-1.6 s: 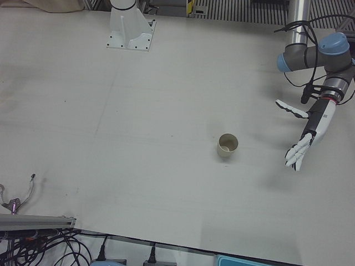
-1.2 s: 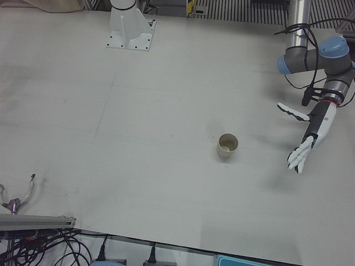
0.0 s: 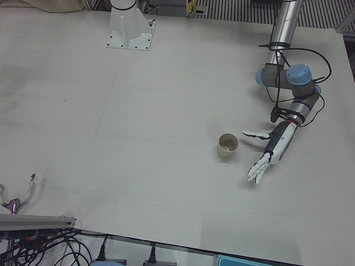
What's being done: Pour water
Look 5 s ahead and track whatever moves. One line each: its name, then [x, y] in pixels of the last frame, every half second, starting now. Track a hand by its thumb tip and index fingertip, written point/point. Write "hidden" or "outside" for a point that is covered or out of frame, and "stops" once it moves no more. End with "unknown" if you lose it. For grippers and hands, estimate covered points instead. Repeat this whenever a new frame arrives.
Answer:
beige cup: [227, 145] [227, 145] [227, 145] [226, 146] [225, 146] [224, 147] [214, 140] [204, 132] [197, 126] stops
right robot hand: [243, 132]/[248, 177] [234, 131]/[235, 175] [225, 130]/[223, 173] [219, 129]/[215, 171] [217, 131]/[215, 162] [216, 133]/[216, 153] [205, 127]/[206, 146] [194, 120]/[194, 138] [186, 115]/[187, 133] stops

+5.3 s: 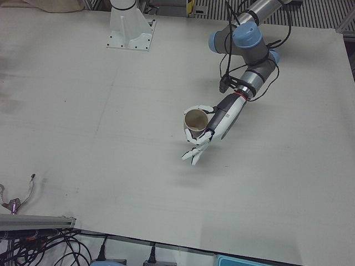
beige cup: [196, 122] [202, 121] [208, 119] [203, 118] [186, 117] [160, 114] [120, 107] [81, 101] [87, 102] [94, 103] [117, 107]
right robot hand: [185, 112]/[186, 130] [190, 110]/[193, 128] [196, 108]/[199, 125] [192, 107]/[195, 124] [176, 106]/[177, 123] [152, 102]/[150, 119] [114, 96]/[107, 111] [77, 90]/[66, 103] [84, 90]/[73, 104] [90, 91]/[80, 106] [112, 95]/[104, 111]

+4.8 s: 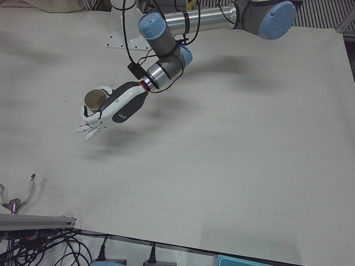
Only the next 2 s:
beige cup: [98, 103] [138, 111] [178, 118] [196, 123] [211, 127]
right robot hand: [93, 91]/[83, 106] [132, 99]/[126, 115] [171, 107]/[169, 124] [188, 112]/[187, 128] [203, 117]/[203, 132]

